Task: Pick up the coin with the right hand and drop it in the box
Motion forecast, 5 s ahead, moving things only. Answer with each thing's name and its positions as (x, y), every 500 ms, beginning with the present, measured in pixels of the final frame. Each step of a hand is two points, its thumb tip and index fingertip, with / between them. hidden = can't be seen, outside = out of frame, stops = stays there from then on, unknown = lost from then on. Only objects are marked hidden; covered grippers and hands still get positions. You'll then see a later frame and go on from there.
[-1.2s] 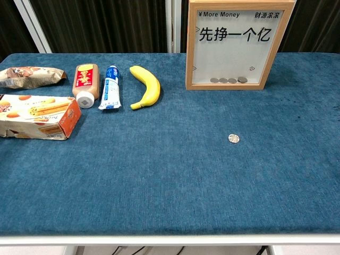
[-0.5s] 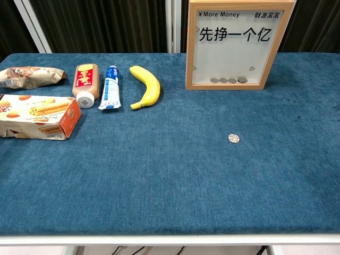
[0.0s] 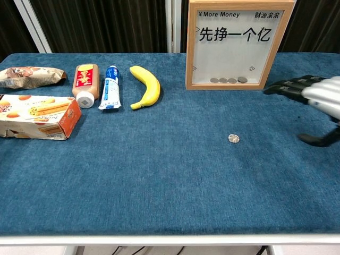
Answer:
silver coin: (234, 139) (234, 139) (234, 139) (234, 139) (234, 139) (236, 139) (239, 140) (240, 140) (239, 141) (238, 139) (246, 93)
right robot hand: (299, 137)/(265, 92) (256, 142)/(232, 117) (248, 145)/(230, 127) (243, 147)/(229, 134) (243, 146)/(231, 135) (242, 144)/(233, 137) (241, 142)/(233, 135) (241, 141)/(234, 134) (240, 142)/(237, 139) (240, 140)/(237, 138) (248, 93)/(245, 90)

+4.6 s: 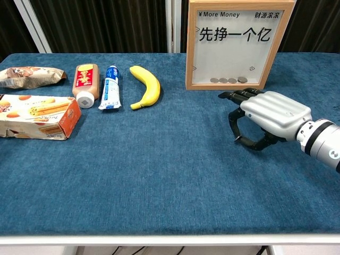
silver coin: (238, 139) (248, 81) hidden hidden hidden hidden hidden hidden (236, 50) (233, 65) (229, 80)
right robot hand: (240, 140)/(237, 137) (250, 82)/(247, 78) outside outside outside outside outside outside outside outside outside

